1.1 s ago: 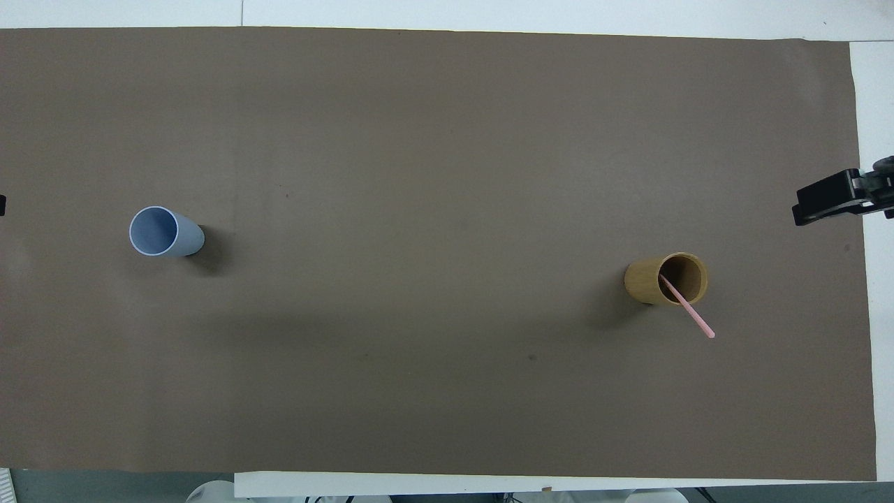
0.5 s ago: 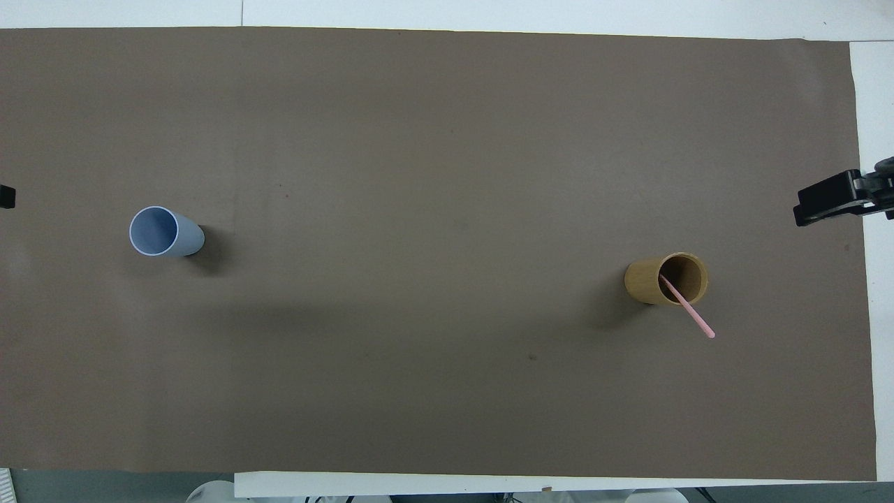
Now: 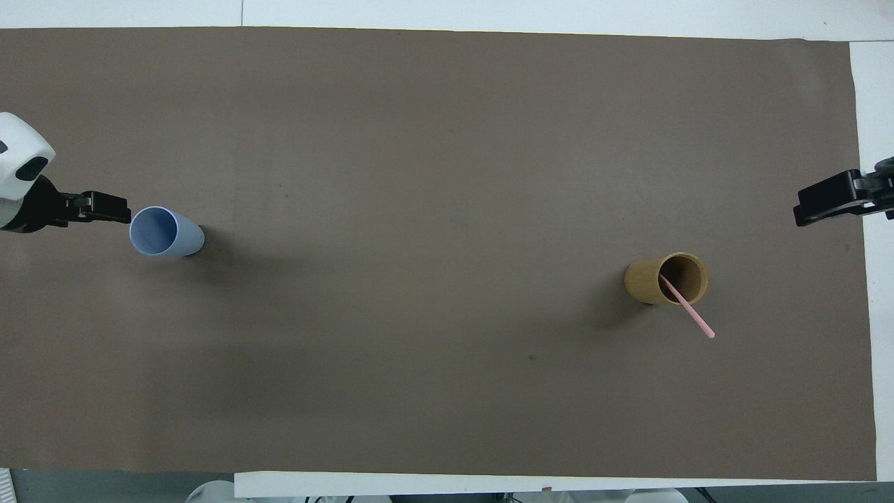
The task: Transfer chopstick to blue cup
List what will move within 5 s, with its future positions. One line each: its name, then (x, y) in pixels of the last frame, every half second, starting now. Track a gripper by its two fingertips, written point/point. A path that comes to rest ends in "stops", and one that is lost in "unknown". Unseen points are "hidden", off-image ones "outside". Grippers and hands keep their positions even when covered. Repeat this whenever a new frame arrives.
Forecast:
blue cup: (166, 232) (166, 232) (169, 225) (281, 217) (370, 258) (380, 273) stops
pink chopstick: (683, 302) (683, 302) (683, 302) (683, 302) (683, 302) (683, 302) (683, 302) (683, 302) (683, 302) (682, 302) (705, 298)
tan wooden cup: (666, 279) (666, 279) (666, 279) (666, 279) (666, 279) (666, 279) (666, 279) (666, 279) (666, 279) (663, 280) (645, 284)
robot's left gripper: (121, 215)/(61, 219) (145, 226)/(92, 232) (138, 229)/(131, 231) (270, 229)/(267, 230) (359, 272)/(356, 273) (364, 269)/(349, 278) (367, 249)/(322, 279) (258, 209)/(200, 238) (28, 190)/outside (54, 197)/outside (53, 199)/outside
robot's right gripper: (889, 208)/(803, 215) (889, 208)/(803, 215) (889, 208)/(803, 215) (889, 208)/(803, 215) (889, 208)/(803, 215) (886, 211)/(801, 218) (774, 266)/(708, 274) (714, 306)/(669, 316) (703, 313)/(676, 319) (693, 315)/(687, 317) (724, 312)/(719, 313)

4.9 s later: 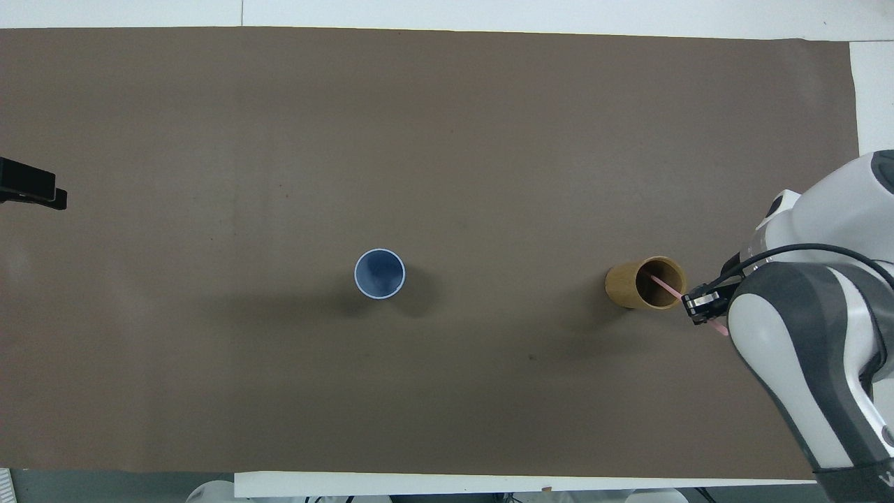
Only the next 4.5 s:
pink chopstick: (689, 303) (749, 283) (509, 276) (360, 288) (363, 303) (361, 293) stops
robot's right gripper: (703, 314)/(698, 316) (786, 302)/(780, 303) (511, 297)/(504, 295) (350, 309)/(344, 306) (348, 329)/(343, 326) (370, 328)/(341, 305) (468, 268)/(406, 233) (772, 184)/(693, 174) outside/(828, 218) outside/(824, 227)

